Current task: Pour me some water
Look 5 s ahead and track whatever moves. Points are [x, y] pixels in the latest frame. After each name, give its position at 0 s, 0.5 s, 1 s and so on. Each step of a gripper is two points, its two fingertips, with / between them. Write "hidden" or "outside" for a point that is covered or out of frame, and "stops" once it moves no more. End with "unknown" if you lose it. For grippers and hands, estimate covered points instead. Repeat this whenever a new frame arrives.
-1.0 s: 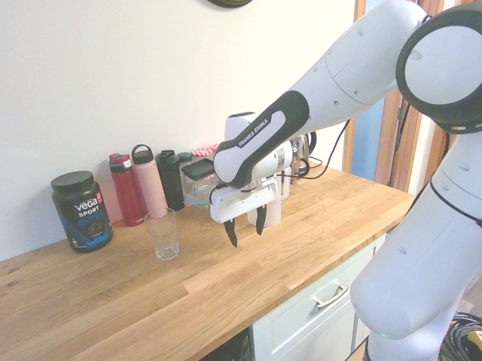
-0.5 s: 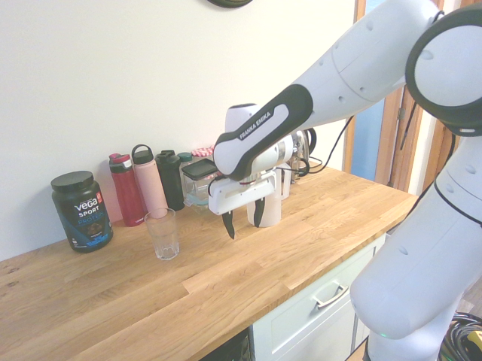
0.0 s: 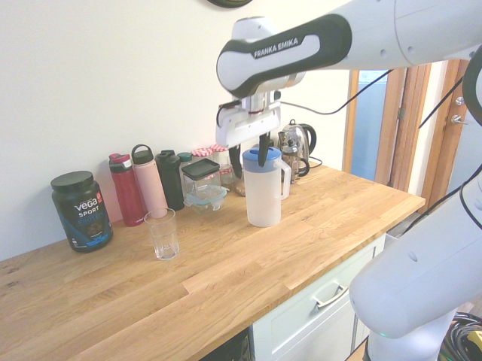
translucent pitcher with blue lid: [264, 187] [264, 187] [264, 187] [264, 187] [264, 186] [262, 186] [251, 184] [228, 177] [212, 178] [202, 193] [212, 196]
robot gripper: [240, 178]/[261, 166] [268, 161]/[288, 151] [272, 173]/[291, 164] [270, 177]/[289, 168] [271, 178]/[285, 170] [273, 178]/[281, 174] [266, 174]/[271, 171] [246, 162]/[251, 159] [230, 161]/[235, 156] [215, 173]/[219, 168] [219, 175]/[221, 169]

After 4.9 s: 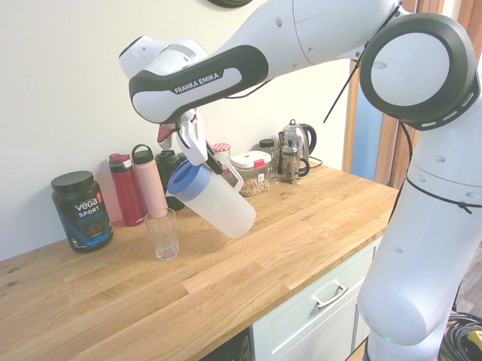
translucent pitcher with blue lid: [212, 196] [211, 197] [209, 198] [208, 198] [207, 199] [223, 189] [242, 178] [255, 178] [260, 180] stops
robot gripper: [219, 174]/[221, 169] [216, 176]/[219, 170] [214, 176]/[217, 171] [212, 176]/[215, 171] [210, 177]/[214, 171] [232, 169]/[235, 164] [257, 159]/[260, 155] [270, 167]/[274, 163] [273, 172]/[277, 169] [273, 174]/[279, 171] [272, 175]/[282, 170]

